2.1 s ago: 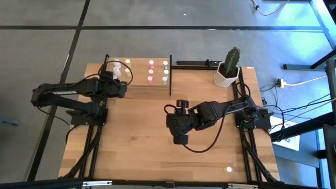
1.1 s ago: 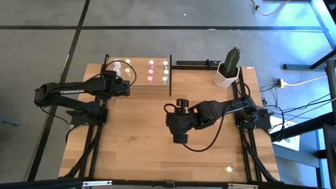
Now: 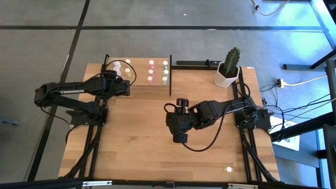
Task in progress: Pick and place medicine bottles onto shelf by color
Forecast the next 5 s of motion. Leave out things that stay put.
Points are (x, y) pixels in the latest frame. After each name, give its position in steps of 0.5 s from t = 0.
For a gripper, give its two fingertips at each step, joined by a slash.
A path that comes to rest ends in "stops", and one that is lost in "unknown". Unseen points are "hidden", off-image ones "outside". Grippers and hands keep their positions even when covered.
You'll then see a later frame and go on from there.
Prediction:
robot's left gripper: (113, 77)/(119, 78) (113, 77)/(119, 78) (113, 78)/(119, 79) (114, 77)/(119, 78) (113, 77)/(119, 78) (114, 79)/(120, 79) (113, 76)/(119, 78) (112, 74)/(118, 76) (116, 68)/(122, 71) (130, 88)/(134, 94) (134, 119)/(135, 126)
robot's right gripper: (171, 124)/(172, 116) (171, 124)/(172, 116) (171, 124)/(172, 116) (171, 124)/(172, 116) (171, 124)/(172, 116) (168, 124)/(169, 116) (163, 120)/(165, 111) (163, 120)/(165, 111) (164, 118)/(165, 110) (183, 129)/(183, 119) (196, 148)/(197, 139)

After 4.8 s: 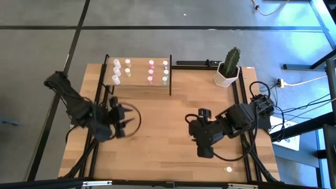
robot's left gripper: (133, 109)/(135, 116) (135, 126)/(136, 133) (139, 134)/(141, 141) stops
robot's right gripper: (192, 140)/(192, 131) (207, 162)/(207, 153) (230, 183)/(230, 173) (237, 176)/(238, 167) (230, 178)/(229, 169) (228, 178)/(227, 169) (228, 172)/(228, 164) (229, 175)/(228, 166) (229, 172)/(228, 164) (228, 172)/(228, 167) (222, 170)/(222, 165)

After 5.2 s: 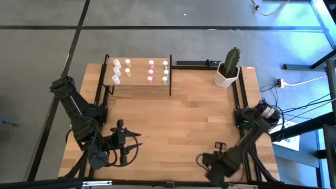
robot's left gripper: (141, 135)/(142, 143) (140, 137)/(141, 144) (140, 136)/(141, 144) (140, 136)/(141, 144) (140, 136)/(141, 144) (140, 136)/(141, 144) (140, 136)/(141, 144) (142, 135)/(143, 143) (155, 129)/(156, 136) (173, 129)/(173, 136) (177, 126)/(178, 132)
robot's right gripper: (216, 165)/(216, 160) (191, 144)/(192, 140) (175, 134)/(176, 130) (175, 130)/(176, 126) (179, 131)/(181, 127) (179, 131)/(180, 126) (178, 131)/(180, 124) (175, 129)/(177, 121) (182, 125)/(183, 117) (195, 124)/(196, 115) (195, 127)/(196, 118)

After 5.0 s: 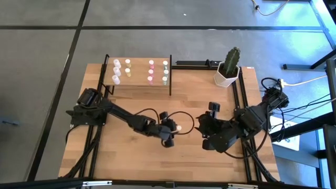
yellow medicine bottle with white cap: (178, 129) (178, 129) (178, 129) (178, 129) (178, 129) (178, 130) (178, 130) (178, 130) (176, 131) (166, 124) (153, 116)
robot's left gripper: (177, 126)/(178, 132) (177, 126)/(178, 132) (177, 128)/(178, 134) (177, 127)/(178, 134) (178, 122)/(180, 132) (180, 123)/(181, 132) (180, 124)/(181, 132) (180, 126)/(181, 131) (180, 128)/(180, 132) (173, 127)/(174, 131) (150, 106)/(152, 110)
robot's right gripper: (195, 127)/(196, 118) (196, 129)/(197, 121) (197, 132)/(197, 124) (196, 132)/(197, 124) (196, 133)/(197, 124) (196, 133)/(196, 124) stops

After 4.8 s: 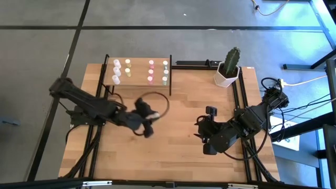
robot's left gripper: (160, 116)/(161, 120) (136, 94)/(139, 97) (127, 82)/(131, 83) (126, 79)/(130, 79) (126, 80)/(130, 81) (126, 79)/(130, 79) stops
robot's right gripper: (194, 134)/(195, 125) (187, 122)/(190, 114) (186, 110)/(190, 102) (186, 109)/(190, 101) (186, 110)/(190, 101) (186, 110)/(190, 101) (186, 110)/(190, 101) (185, 120)/(188, 111) stops

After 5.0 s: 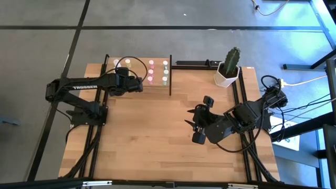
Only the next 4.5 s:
robot's left gripper: (125, 77)/(131, 77) (125, 76)/(130, 76) (130, 83)/(131, 84) (127, 98)/(127, 99) (128, 109)/(128, 109) (134, 112)/(134, 112) (134, 97)/(134, 97) (121, 94)/(121, 94) (123, 95)/(123, 95) (125, 99)/(125, 99)
robot's right gripper: (185, 120)/(188, 111) (185, 120)/(188, 111) (185, 120)/(188, 111) (185, 120)/(188, 111) (184, 121)/(186, 112) (183, 126)/(185, 117) (191, 111)/(192, 107) (221, 90)/(221, 90) (230, 90)/(230, 90) (234, 96)/(234, 96)

